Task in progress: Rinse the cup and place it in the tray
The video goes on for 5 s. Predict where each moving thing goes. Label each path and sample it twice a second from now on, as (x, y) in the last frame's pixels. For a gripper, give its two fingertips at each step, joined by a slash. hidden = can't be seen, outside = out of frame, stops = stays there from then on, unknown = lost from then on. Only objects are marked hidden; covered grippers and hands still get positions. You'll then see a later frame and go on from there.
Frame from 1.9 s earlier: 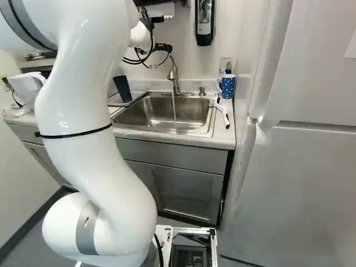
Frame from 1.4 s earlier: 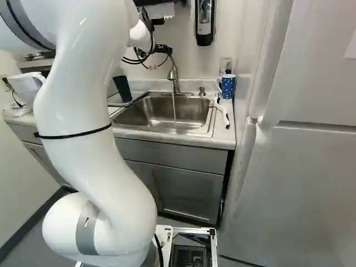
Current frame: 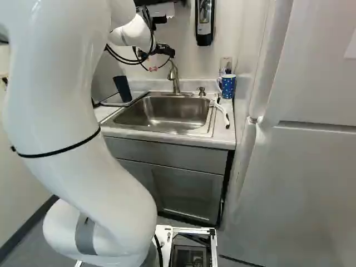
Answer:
metal faucet lever: (173, 63) (173, 63) (173, 63) (173, 63) (173, 63) (173, 63) (173, 63) (173, 63) (175, 63) (177, 62) (181, 61)
black gripper with orange fingertips: (147, 58)/(170, 57) (150, 59)/(173, 58) (152, 67)/(176, 66) (151, 81)/(177, 81) (150, 92)/(177, 92) (149, 97)/(176, 96) stops

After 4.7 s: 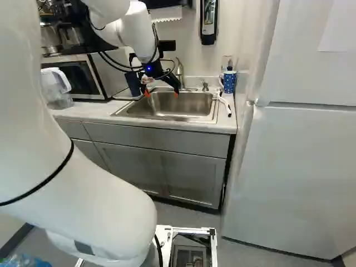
metal faucet lever: (179, 62) (182, 61) (185, 60) (188, 59) (191, 58) stops
black gripper with orange fingertips: (149, 97)/(177, 97) (149, 97)/(177, 97) (149, 97)/(177, 97) (149, 97)/(177, 97) (149, 97)/(176, 96) (149, 97)/(176, 96) (149, 97)/(176, 97) (150, 99)/(176, 98) (151, 102)/(177, 102) (152, 107)/(178, 106) (152, 112)/(177, 112)

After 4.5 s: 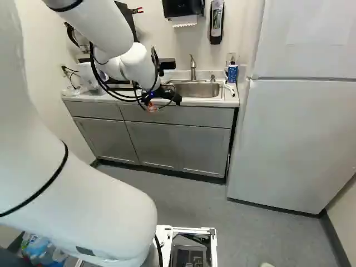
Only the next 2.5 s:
black gripper with orange fingertips: (152, 107)/(178, 106) (152, 112)/(177, 112) (151, 118)/(177, 117) (150, 124)/(176, 122) (149, 129)/(175, 126) (149, 132)/(175, 127)

